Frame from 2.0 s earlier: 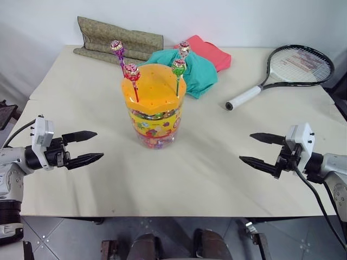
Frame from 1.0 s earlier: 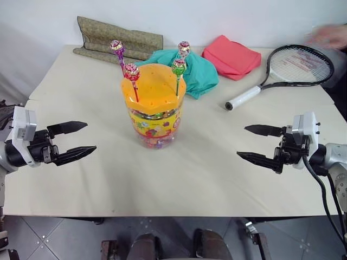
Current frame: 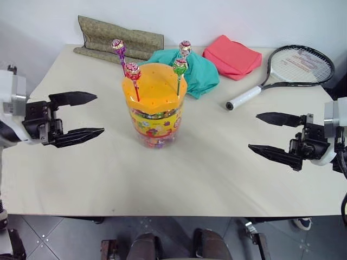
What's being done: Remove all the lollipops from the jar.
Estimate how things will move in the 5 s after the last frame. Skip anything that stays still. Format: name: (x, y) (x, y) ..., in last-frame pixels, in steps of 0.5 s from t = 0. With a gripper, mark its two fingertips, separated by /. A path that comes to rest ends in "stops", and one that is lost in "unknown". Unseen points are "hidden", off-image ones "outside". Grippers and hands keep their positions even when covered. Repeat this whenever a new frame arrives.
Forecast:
red lollipop: (134, 78) (140, 76) (143, 74) (143, 60) (110, 45) (63, 108) (65, 134) (62, 141) stops
purple lollipop: (120, 53) (126, 52) (129, 51) (131, 49) (128, 51) (127, 51) (128, 51) (129, 50) (130, 50) (125, 43) (116, 30)
green lollipop: (179, 73) (186, 72) (190, 71) (192, 68) (189, 71) (190, 70) (191, 70) (192, 70) (193, 70) (192, 70) (190, 70)
white-stick lollipop: (184, 55) (191, 54) (194, 53) stops
pink cloth: (232, 57) (237, 58) stops
left gripper: (98, 97)/(105, 129) (127, 86)/(134, 113) (151, 81)/(154, 96) (152, 74)/(154, 77) (120, 58)/(122, 62) (69, 118)/(69, 120) (70, 137)/(71, 140) (76, 80)/(93, 94) (105, 50)/(121, 72) (119, 39)/(130, 57) (121, 35)/(126, 43)
right gripper: (255, 116)/(248, 146) (256, 107)/(245, 139) (257, 102)/(245, 135) (258, 100)/(246, 133) (254, 95)/(246, 129) (245, 99)/(241, 130) (241, 105)/(238, 136) (244, 102)/(240, 134) (247, 97)/(240, 129) (251, 96)/(242, 129) (256, 95)/(246, 129)

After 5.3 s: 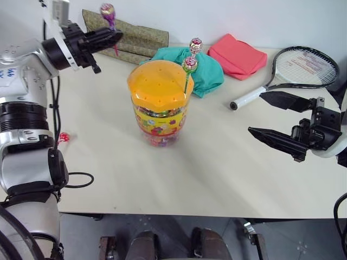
red lollipop: (59, 141) (60, 141) (61, 140) (61, 140) (59, 142) (55, 145) stops
purple lollipop: (111, 23) (92, 81) (95, 118) (97, 124) (94, 125) (91, 127) (89, 128) stops
green lollipop: (189, 70) (192, 70) (193, 70) (193, 70) (190, 70) (186, 70) (186, 57) (231, 76) (279, 123) (281, 141) (281, 143)
white-stick lollipop: (194, 53) (196, 53) (197, 53) (197, 53) (195, 53) (190, 53) (186, 52) stops
pink cloth: (237, 56) (238, 57) (239, 57) (239, 57) (237, 56) (233, 55) (230, 54) stops
left gripper: (121, 32)/(124, 35) (100, 87)/(101, 89) (90, 119)/(99, 126) (82, 99)/(98, 112) (87, 86)/(98, 107) (94, 92)/(99, 119) (94, 93)/(98, 123) (95, 91)/(98, 121) (96, 89)/(96, 120) (84, 93)/(84, 122) (81, 91)/(81, 120)
right gripper: (259, 95)/(248, 128) (253, 93)/(244, 126) (249, 93)/(241, 127) (245, 88)/(236, 120) (218, 77)/(209, 106) (183, 75)/(177, 99) (171, 62)/(169, 72) (218, 79)/(217, 82) (270, 124)/(269, 125) (273, 138)/(271, 139) (249, 86)/(238, 98)

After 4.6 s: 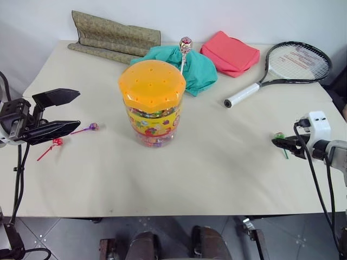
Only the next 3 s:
white-stick lollipop: (185, 51) (185, 51) (184, 51) (185, 40) (221, 25) (267, 107) (256, 122)
left gripper: (81, 94)/(81, 122) (81, 90)/(81, 120) (81, 93)/(83, 122) (84, 92)/(86, 123) (89, 94)/(91, 123) (90, 98)/(94, 125) (88, 101)/(95, 123)
right gripper: (273, 139)/(271, 141) (243, 73)/(230, 88) (191, 61)/(182, 75) (171, 43)/(167, 50) (208, 22)/(207, 25) (259, 108)/(258, 110) (250, 122)/(249, 124)

